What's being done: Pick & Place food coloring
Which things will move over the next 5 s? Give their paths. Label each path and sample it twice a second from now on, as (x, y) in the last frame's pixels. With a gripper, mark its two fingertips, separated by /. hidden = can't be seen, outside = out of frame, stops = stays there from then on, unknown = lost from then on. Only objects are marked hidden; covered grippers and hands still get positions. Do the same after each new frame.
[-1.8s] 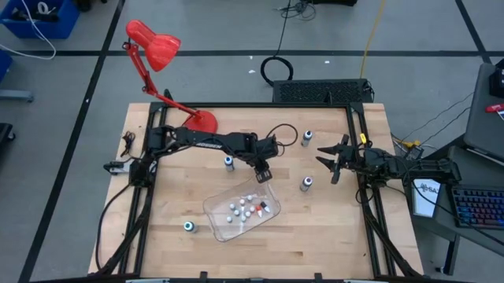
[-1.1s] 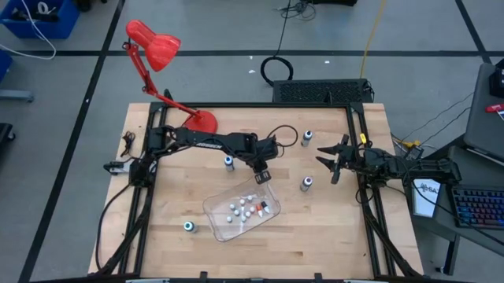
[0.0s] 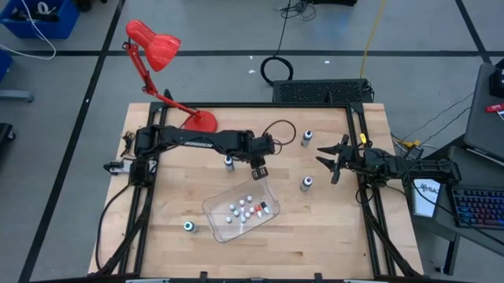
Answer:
clear plastic tray: (241, 209) (240, 208) (240, 207) (240, 205) (240, 199) (240, 199) (240, 202) stops
small orange-red dropper bottle: (258, 211) (258, 210) (258, 210) (257, 207) (257, 197) (256, 198) (256, 203) (257, 206) stops
small dark green dropper bottle: (265, 208) (264, 207) (264, 206) (264, 204) (265, 196) (264, 198) (264, 203) (264, 207) stops
robot's left gripper: (261, 154)/(262, 159) (262, 153)/(265, 161) (262, 152)/(265, 161) (260, 148)/(264, 156) (260, 151)/(263, 160) (260, 153)/(264, 162) (259, 155)/(262, 161) (274, 174)/(274, 175) (271, 172)/(271, 173) (237, 170)/(237, 170) (209, 173)/(209, 173)

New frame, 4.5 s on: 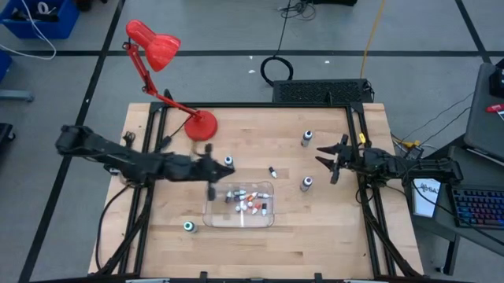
small dark red dropper bottle: (272, 172) (274, 171) (273, 171) hidden hidden hidden hidden (264, 175) (263, 175) (262, 176) (261, 179)
robot's left gripper: (237, 170)/(237, 170) (209, 173)/(209, 173) (198, 176)/(198, 176) (198, 177)/(198, 179) (198, 177)/(198, 179) (198, 177)/(198, 179) (197, 173)/(197, 175) (211, 165)/(212, 167) (254, 177)/(256, 190) (264, 174)/(266, 184) (261, 170)/(264, 179)
robot's right gripper: (314, 156)/(316, 149) (316, 157)/(316, 151) (292, 154)/(295, 148) (272, 172)/(275, 166) (272, 174)/(276, 165) (272, 174)/(276, 166) (273, 171)/(274, 169) (265, 171)/(265, 169) (264, 178)/(264, 175) stops

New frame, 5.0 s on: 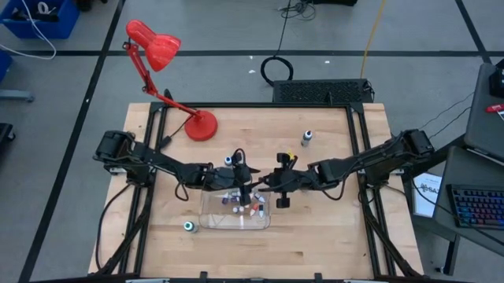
small dark red dropper bottle: (261, 179) (261, 181) (261, 181) (261, 181) (260, 181) (259, 179) (254, 174) (246, 169) (243, 168) (243, 168) (248, 177)
robot's left gripper: (261, 170)/(264, 179) (263, 172)/(265, 182) (264, 174)/(265, 184) (266, 176)/(267, 186) (265, 177)/(266, 186) (265, 176)/(266, 180) (256, 168)/(257, 171) (241, 163)/(241, 166) (244, 167)/(244, 170) stops
robot's right gripper: (263, 181)/(263, 178) (264, 181)/(264, 179) (264, 182)/(264, 179) (264, 182)/(264, 179) (264, 182)/(264, 179) (264, 181)/(264, 179) (269, 180)/(271, 169) (257, 167)/(260, 157) (250, 170)/(251, 161) (246, 173)/(246, 163) (246, 171)/(246, 166)

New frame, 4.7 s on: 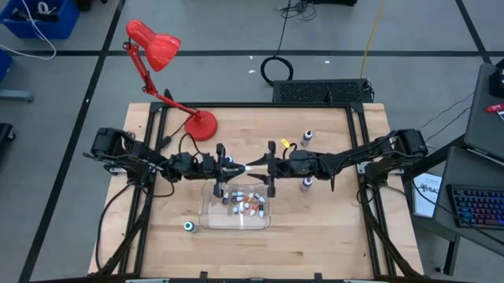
clear plastic tray: (235, 206) (235, 206) (235, 206) (235, 206) (241, 206) (241, 206) (244, 206) (246, 208) stops
small dark red dropper bottle: (243, 168) (251, 183) (259, 197) hidden hidden hidden hidden hidden hidden hidden (266, 215)
robot's left gripper: (245, 167)/(245, 170) (245, 167)/(245, 171) (239, 158)/(239, 171) (235, 153)/(235, 168) (235, 154)/(236, 169) stops
robot's right gripper: (246, 172)/(246, 164) (247, 170)/(247, 167) (257, 199)/(257, 197) (258, 209)/(256, 207) (268, 208)/(266, 206) (266, 211)/(264, 209) (272, 214)/(271, 212) (276, 217)/(274, 214) (276, 215)/(272, 209) (273, 205)/(271, 197) (307, 178)/(308, 170)

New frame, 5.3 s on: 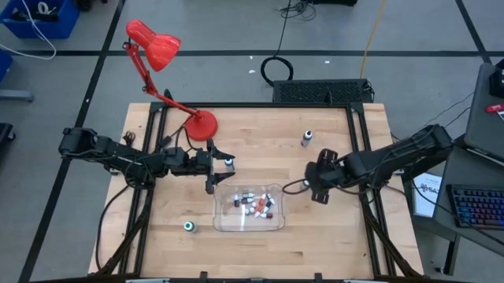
white-capped purple coloring bottle: (306, 184) (300, 183) (295, 182) (291, 182) hidden hidden hidden (273, 222) stops
robot's right gripper: (309, 181)/(312, 170) (306, 186)/(308, 175) (305, 182)/(306, 175) (289, 179)/(290, 173) (269, 215)/(267, 209) (269, 223)/(267, 217) (266, 221)/(264, 215) (265, 224)/(263, 211) (278, 189)/(277, 174) (306, 139)/(312, 129) (303, 139)/(308, 130)

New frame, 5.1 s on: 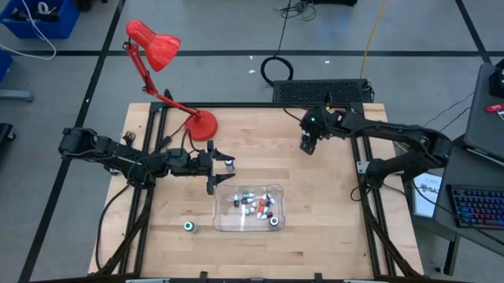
white-capped dark coloring bottle: (306, 138) (306, 138) (306, 138) (299, 139) (275, 158) (249, 198) (256, 197) stops
robot's right gripper: (302, 139)/(306, 130) (302, 140)/(307, 132) (303, 139)/(308, 131) (304, 137)/(307, 133) (282, 150)/(282, 145) (264, 193)/(262, 187) (259, 191)/(257, 185) stops

